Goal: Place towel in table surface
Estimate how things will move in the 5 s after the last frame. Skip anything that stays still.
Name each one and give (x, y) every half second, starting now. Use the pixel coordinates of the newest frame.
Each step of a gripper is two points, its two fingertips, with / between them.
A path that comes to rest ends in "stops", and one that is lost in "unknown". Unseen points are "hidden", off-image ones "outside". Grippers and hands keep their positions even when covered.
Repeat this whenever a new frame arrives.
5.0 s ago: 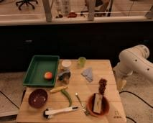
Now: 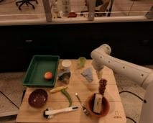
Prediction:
robot's right gripper: (98, 79)/(92, 67) (97, 79)/(90, 67) (97, 79)/(89, 67) (97, 79)/(88, 69) (97, 80)/(89, 70) (98, 80)/(89, 70) (98, 81)/(89, 71) (99, 81)/(89, 71) stops

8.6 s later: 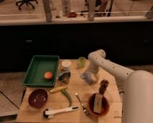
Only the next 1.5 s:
robot's right gripper: (96, 81)/(84, 74) (91, 80)/(86, 77) (89, 78)/(88, 78) (90, 76)/(89, 75)

